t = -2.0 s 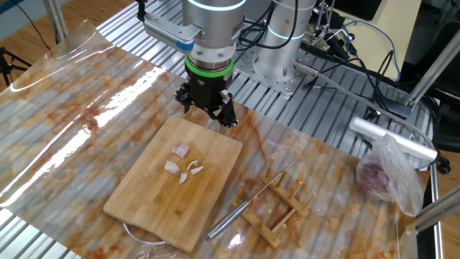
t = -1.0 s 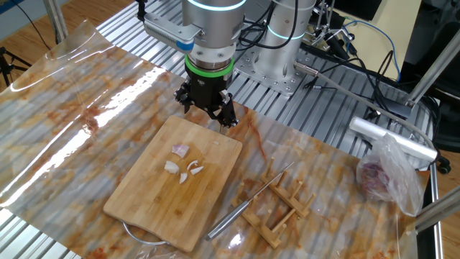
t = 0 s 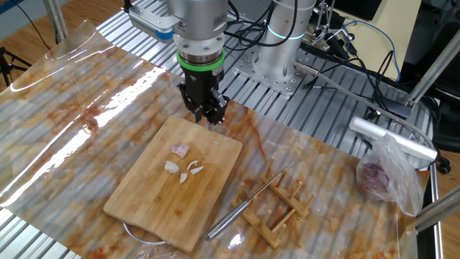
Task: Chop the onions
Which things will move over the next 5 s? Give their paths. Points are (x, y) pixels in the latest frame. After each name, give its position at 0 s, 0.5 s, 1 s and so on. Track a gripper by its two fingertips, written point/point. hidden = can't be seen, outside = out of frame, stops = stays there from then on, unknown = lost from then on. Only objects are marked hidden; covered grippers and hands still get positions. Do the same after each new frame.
gripper: (213, 128)/(199, 119) (207, 125)/(205, 124) (206, 124)/(206, 124) (207, 125)/(207, 125) (216, 130)/(216, 130) (233, 141)/(233, 141) (244, 151)/(244, 151) (250, 158)/(250, 158) (251, 167)/(251, 167) stops

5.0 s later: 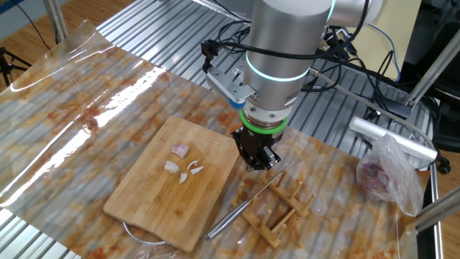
gripper: (251, 169)/(251, 169) (251, 168)/(251, 168) (252, 169)/(252, 169) (254, 172)/(249, 168) (267, 183)/(256, 171) (272, 192)/(261, 180) (273, 197)/(262, 186) (268, 198)/(258, 186) (268, 202)/(258, 190) (265, 202)/(254, 191) (263, 203)/(252, 192)

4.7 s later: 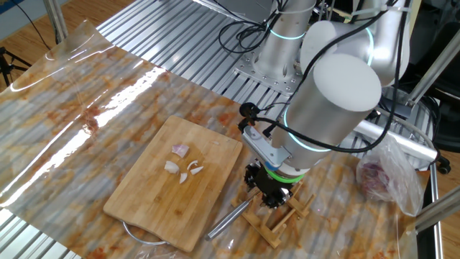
steel cleaver: (254, 199) (254, 199) (254, 199) (255, 200) (255, 198) (254, 190) (256, 186) (252, 184) (235, 181) (221, 179) (201, 179)
gripper: (263, 203)/(253, 192) (263, 203)/(252, 192) (263, 205)/(252, 194) (259, 201)/(255, 197) (257, 197)/(257, 197) (257, 191)/(257, 190) (263, 186)/(262, 186) (263, 184)/(262, 183) (251, 178)/(250, 178) (227, 175)/(227, 175) (207, 176)/(206, 175)

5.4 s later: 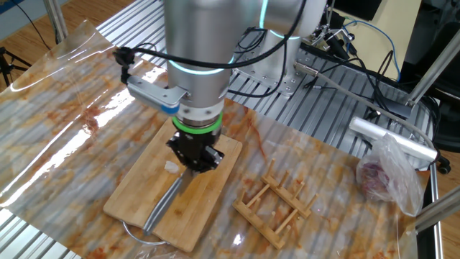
steel cleaver: (186, 178) (174, 176) (169, 175) (164, 174) (161, 173) (161, 170) (159, 169) (155, 160) (157, 159) stops
gripper: (193, 174)/(192, 174) (182, 172)/(182, 172) (176, 170)/(175, 170) (171, 169)/(170, 168) (170, 168)/(170, 168) (171, 168)/(170, 168) (171, 167)/(170, 167) (164, 156)/(164, 156) (165, 154)/(164, 154) (167, 158)/(167, 157) (170, 161)/(169, 160)

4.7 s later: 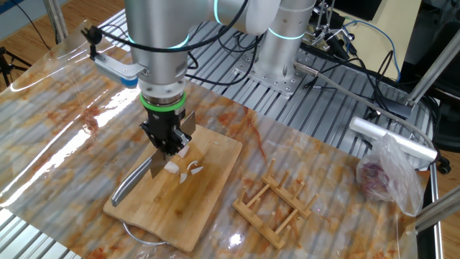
steel cleaver: (159, 158) (161, 161) (163, 164) (166, 168) (168, 170) (169, 172) (168, 168) (166, 163) (162, 162) stops
gripper: (168, 159)/(167, 159) (170, 161)/(170, 161) (172, 163)/(171, 163) (177, 168)/(176, 168) (177, 171)/(177, 171) (178, 172)/(177, 172) (179, 173)/(178, 172) (175, 163)/(175, 163) (170, 159)/(169, 159) stops

